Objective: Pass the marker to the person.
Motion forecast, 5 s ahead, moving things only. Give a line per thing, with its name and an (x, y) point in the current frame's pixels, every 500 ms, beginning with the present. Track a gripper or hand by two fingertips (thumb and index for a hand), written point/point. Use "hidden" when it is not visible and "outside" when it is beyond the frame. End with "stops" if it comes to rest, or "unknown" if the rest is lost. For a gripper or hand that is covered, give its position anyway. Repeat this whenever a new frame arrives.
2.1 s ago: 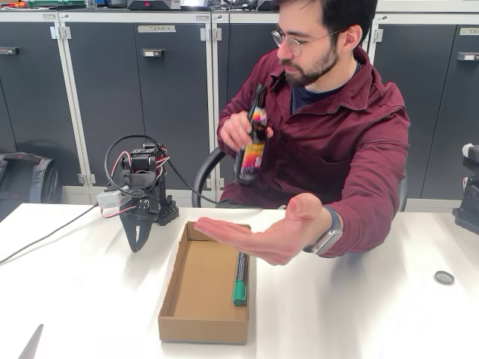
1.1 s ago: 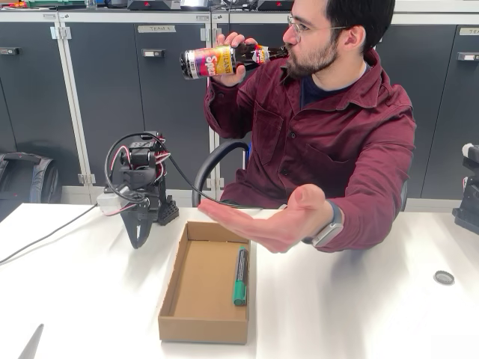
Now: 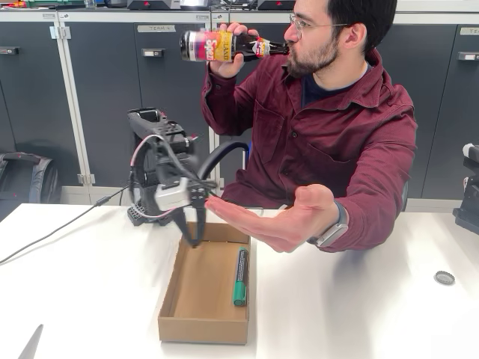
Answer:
brown glass soda bottle: (227, 46) (241, 89) (253, 131) (252, 166) stops
hand on the left: (239, 58)/(254, 34) (258, 93)/(254, 73) (272, 127)/(253, 114) (266, 159)/(246, 161) (269, 162)/(249, 162) (270, 162)/(250, 162) (271, 162)/(251, 162) (271, 162)/(251, 162) (271, 162)/(252, 168) (270, 163)/(251, 174) (269, 164)/(249, 177)
hand on the right: (299, 193)/(208, 199) (306, 197)/(211, 203) (314, 204)/(215, 209) (323, 223)/(222, 228) (329, 222)/(225, 227) (327, 220)/(224, 226) (326, 219)/(223, 224) (328, 219)/(225, 225) stops
gripper: (195, 249)/(195, 249) (223, 254)/(223, 254) (230, 264)/(230, 264) (245, 259)/(245, 259) (246, 262)/(246, 262) (236, 263)/(236, 263) (228, 258)/(228, 258) (238, 255)/(238, 255) (240, 266)/(240, 266) (233, 281)/(233, 281) (234, 265)/(234, 265)

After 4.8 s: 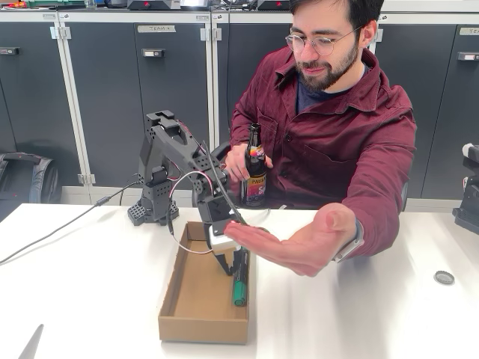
green-capped marker: (241, 277) (241, 277) (241, 277) (241, 277) (241, 277) (242, 277) (242, 277) (235, 275) (235, 273) (232, 252) (228, 226)
hand on the right: (330, 218)/(228, 224) (333, 218)/(229, 225) (333, 219)/(229, 225) (338, 220)/(232, 226) (336, 221)/(232, 227) (336, 221)/(232, 227) (337, 222)/(232, 228) (336, 221)/(232, 227) (331, 224)/(229, 230) (314, 221)/(218, 229) (294, 216)/(204, 227)
gripper: (233, 274)/(233, 274) (236, 265)/(236, 265) (236, 281)/(236, 281) (226, 274)/(226, 274) (234, 276)/(234, 276) (233, 287)/(240, 285) (234, 284)/(253, 279) (233, 285)/(246, 282) (235, 284)/(242, 282) (236, 228)/(243, 225) (209, 199)/(216, 195)

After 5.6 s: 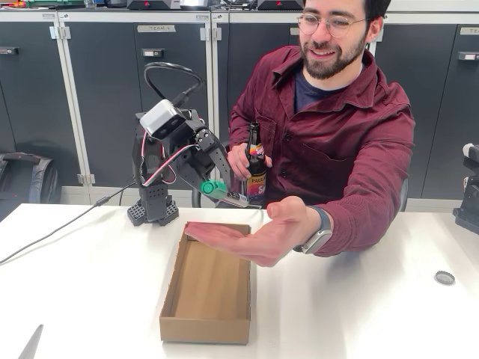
green-capped marker: (224, 194) (194, 218) (195, 226) (191, 230) (203, 222) (223, 200) (270, 118) (318, 52) (332, 47) (305, 88) (268, 119)
hand on the left: (269, 163)/(250, 176) (269, 163)/(250, 176) (269, 163)/(250, 176) (269, 163)/(250, 174) (269, 163)/(249, 167) (269, 163)/(249, 167) (267, 162)/(247, 165) (266, 162)/(245, 165) (265, 159)/(245, 162) (266, 158)/(246, 160) (267, 159)/(249, 160)
hand on the right: (270, 210)/(189, 224) (258, 211)/(188, 227) (217, 216)/(195, 235) (207, 217)/(193, 236) (215, 210)/(203, 229) (232, 193)/(220, 210) (275, 131)/(259, 137) (326, 64)/(302, 68) (341, 52)/(311, 55) (311, 71)/(293, 101) (263, 110)/(263, 125)
gripper: (221, 201)/(228, 195) (183, 225)/(190, 219) (190, 241)/(197, 236) (202, 249)/(225, 233) (237, 201)/(268, 176) (197, 189)/(228, 173) (185, 185)/(216, 170) stops

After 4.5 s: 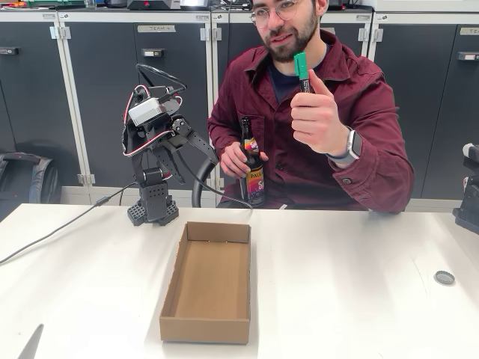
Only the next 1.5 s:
green-capped marker: (305, 88) (268, 119) (273, 154) (286, 179)
hand on the right: (311, 71)/(293, 101) (263, 110)/(263, 125) (280, 138)/(279, 165) (300, 162)/(296, 190)

